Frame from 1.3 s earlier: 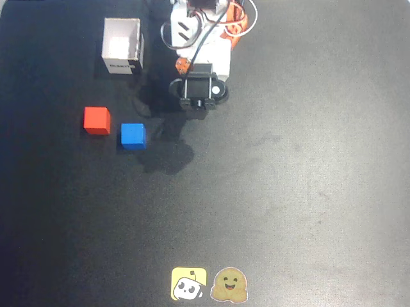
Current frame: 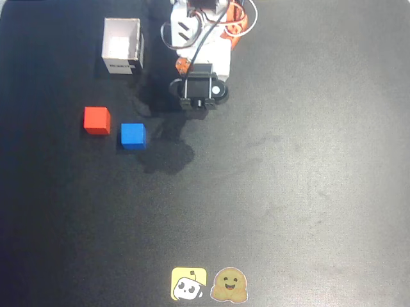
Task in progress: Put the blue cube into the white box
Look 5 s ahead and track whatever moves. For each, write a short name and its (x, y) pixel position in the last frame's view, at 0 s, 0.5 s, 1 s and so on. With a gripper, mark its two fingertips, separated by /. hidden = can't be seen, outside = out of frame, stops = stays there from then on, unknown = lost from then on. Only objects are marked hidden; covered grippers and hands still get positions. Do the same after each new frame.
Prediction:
gripper: (207, 105)/(207, 105) (207, 105)/(207, 105) (207, 105)/(207, 105) (166, 116)/(166, 116) (133, 132)/(132, 132) (136, 141)/(112, 135) (146, 143)/(116, 137) (150, 145)/(121, 140) (147, 143)/(130, 140) (144, 141)/(127, 138) (117, 113)/(98, 108)

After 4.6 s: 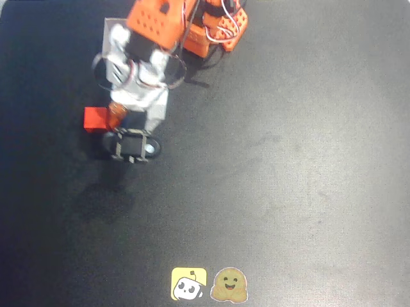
blue cube: (131, 131) hidden hidden (124, 29) hidden hidden hidden (124, 43) stops
gripper: (139, 137)/(122, 134) (112, 99)/(93, 92) (104, 43)/(88, 32) (121, 44)/(107, 32) (127, 47)/(114, 35) (125, 46)/(105, 29) (127, 62)/(127, 62) (189, 104)/(189, 104) (213, 115)/(213, 115) (204, 105)/(204, 105) (209, 105)/(209, 105)

